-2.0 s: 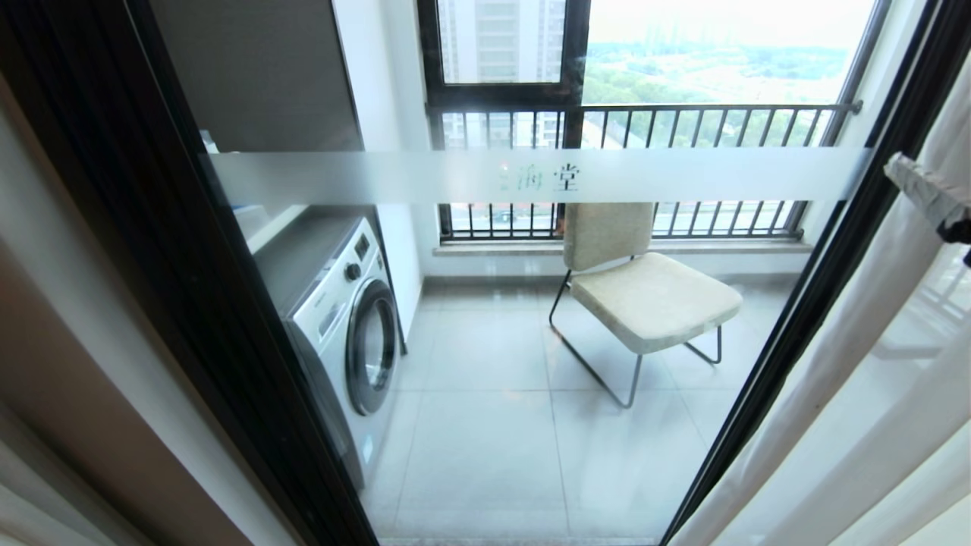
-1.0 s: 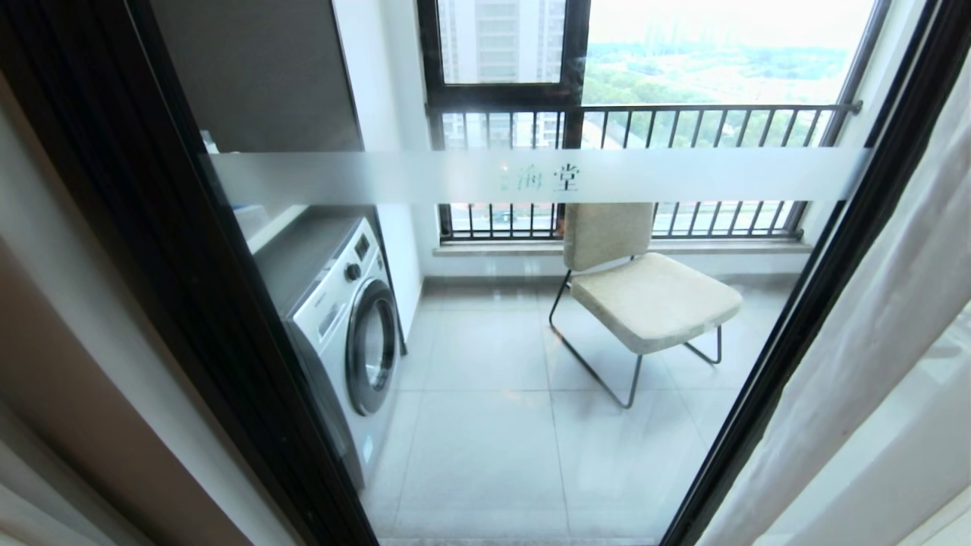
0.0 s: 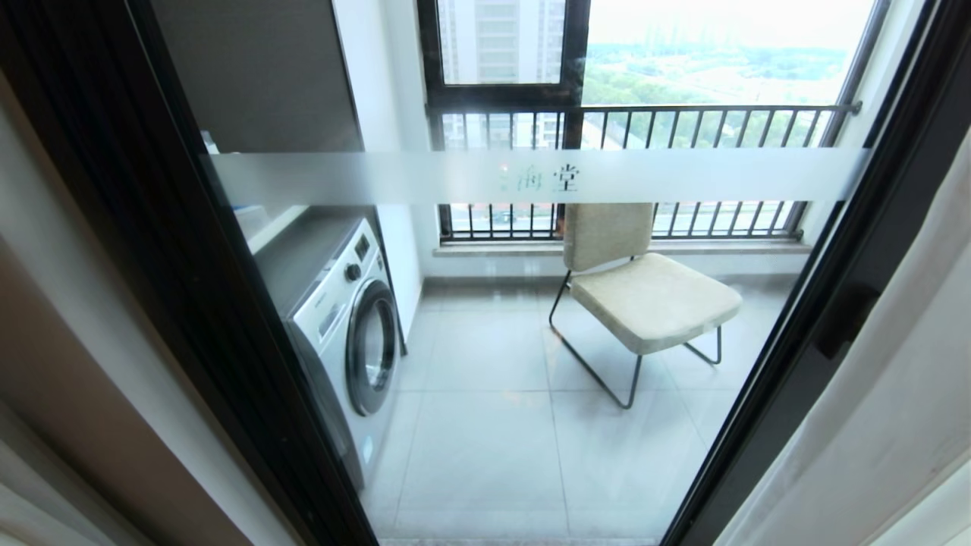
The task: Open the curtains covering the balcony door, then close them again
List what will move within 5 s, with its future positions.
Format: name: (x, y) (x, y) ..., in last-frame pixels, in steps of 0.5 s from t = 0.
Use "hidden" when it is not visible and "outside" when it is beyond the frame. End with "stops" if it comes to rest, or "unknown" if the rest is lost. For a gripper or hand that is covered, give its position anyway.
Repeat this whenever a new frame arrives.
white sheer curtain: (901, 416) (892, 401) (879, 374) (874, 361) (869, 348) (874, 359) (881, 379) (887, 388) (887, 388) (883, 381) (878, 370)

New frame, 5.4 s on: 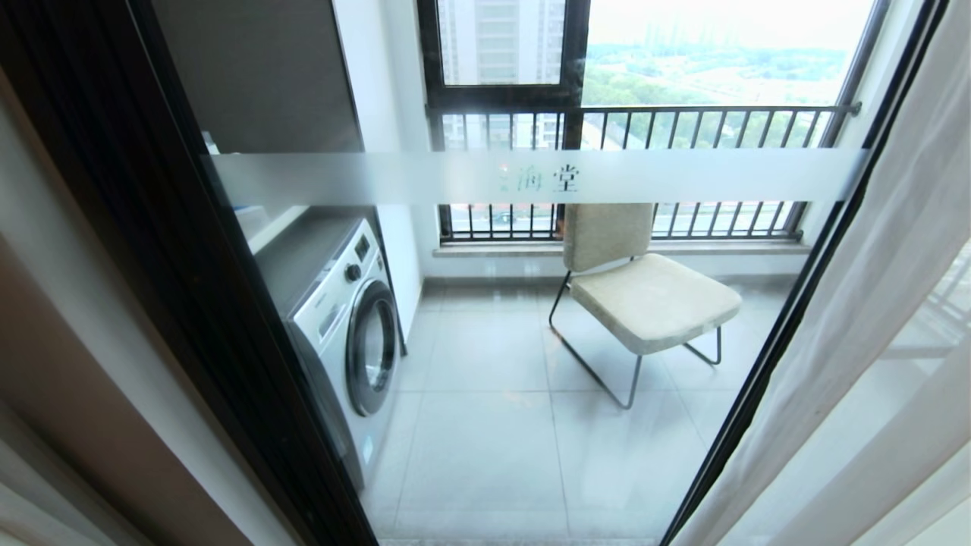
white sheer curtain: (874, 361) (877, 367) (881, 378) (882, 381) (883, 382) (896, 422) (907, 451) stops
white sheer curtain: (46, 501) (46, 501) (46, 501) (46, 501) (46, 501) (55, 485) (63, 472) stops

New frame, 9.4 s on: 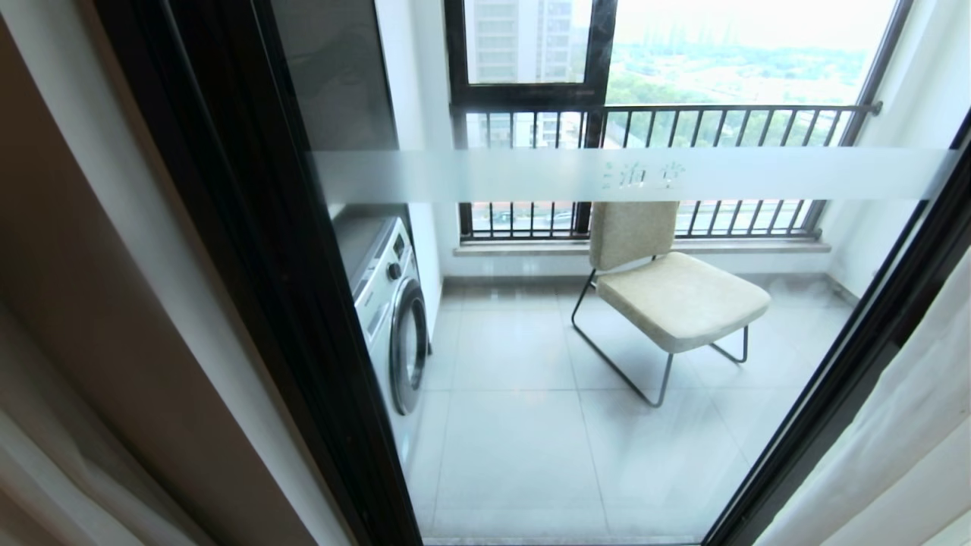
white sheer curtain: (67, 467) (67, 467) (68, 462) (72, 454) (76, 445) (83, 431) (90, 413) (97, 389) (104, 373) stops

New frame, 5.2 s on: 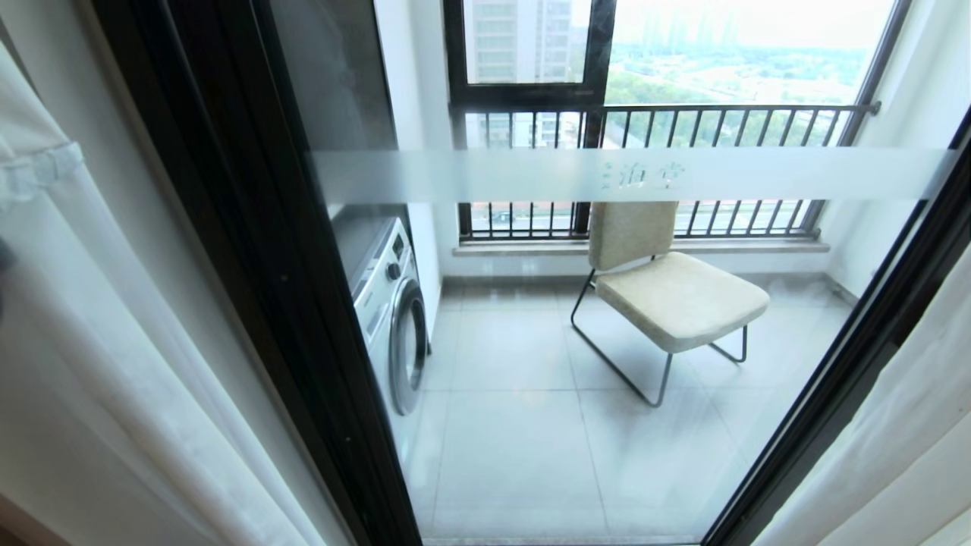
white sheer curtain: (910, 458) (888, 397) (865, 337) (822, 311) (780, 285) (712, 277) (643, 268) (572, 264) (578, 264) (611, 265) (620, 265)

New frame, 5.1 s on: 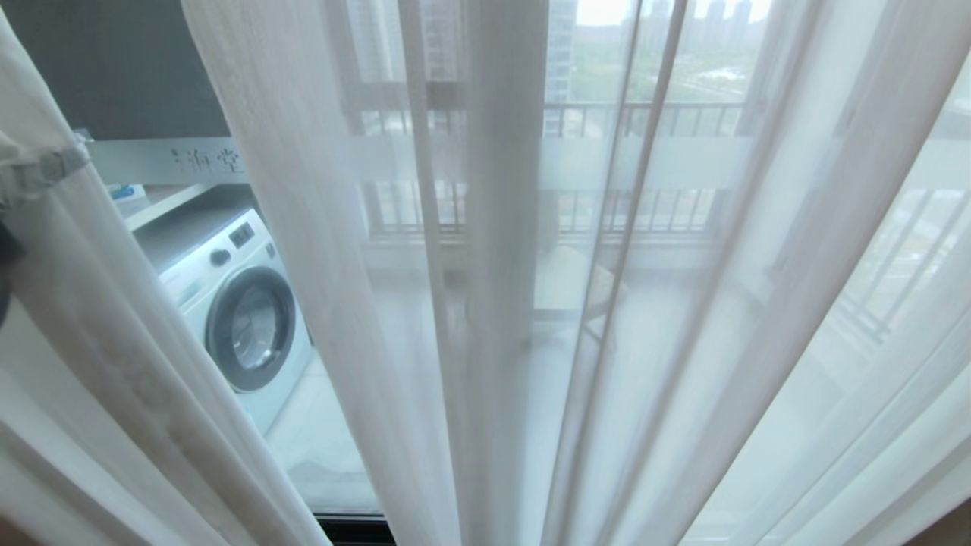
white sheer curtain: (109, 361) (130, 334) (150, 306) (192, 282) (273, 266) (336, 261) (394, 258) (431, 259) (413, 261) (346, 265) (291, 270)

